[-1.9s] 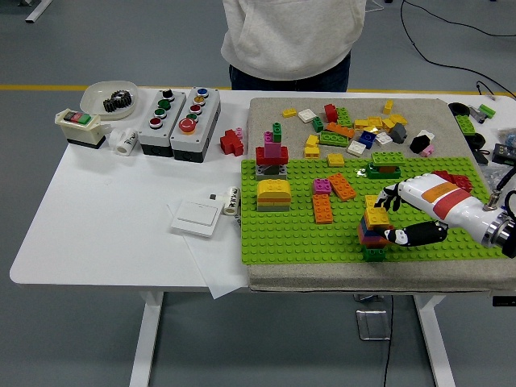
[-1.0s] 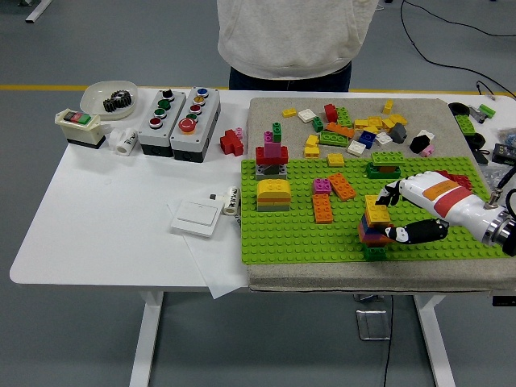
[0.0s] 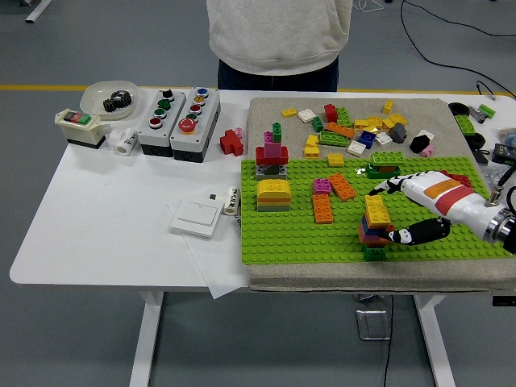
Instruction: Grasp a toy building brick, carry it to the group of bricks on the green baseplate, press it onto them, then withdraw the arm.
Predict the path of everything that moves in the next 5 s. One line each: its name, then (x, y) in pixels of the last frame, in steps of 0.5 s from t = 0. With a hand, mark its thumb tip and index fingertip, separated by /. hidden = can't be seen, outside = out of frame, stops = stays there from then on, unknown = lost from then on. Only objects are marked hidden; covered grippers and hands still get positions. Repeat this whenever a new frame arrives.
white and black robot hand: (379, 233)/(370, 193) (381, 217)/(371, 165) (377, 195)/(377, 168) (381, 191)/(379, 170) (374, 193)/(372, 173) (370, 202)/(369, 180) (369, 228)/(368, 199) (367, 246)/(364, 217) (367, 252)/(364, 223) (366, 255)/(364, 226) (365, 257)/(364, 228)

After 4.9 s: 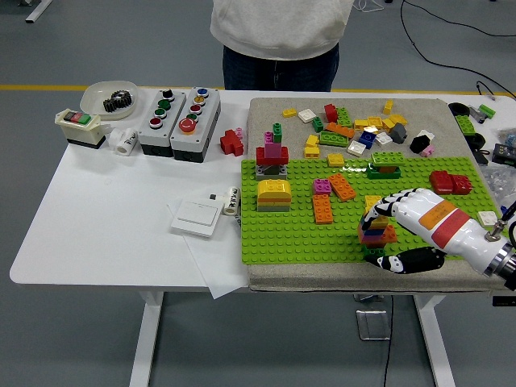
white and black robot hand: (364, 257)/(364, 228) (365, 258)/(365, 229) (366, 258)/(366, 229) (369, 246)/(370, 217) (379, 214)/(382, 183) (401, 176)/(409, 135) (459, 109)/(443, 109) (494, 97)/(468, 94) (496, 103)/(472, 98) (497, 104)/(471, 100) (496, 104)/(463, 102)

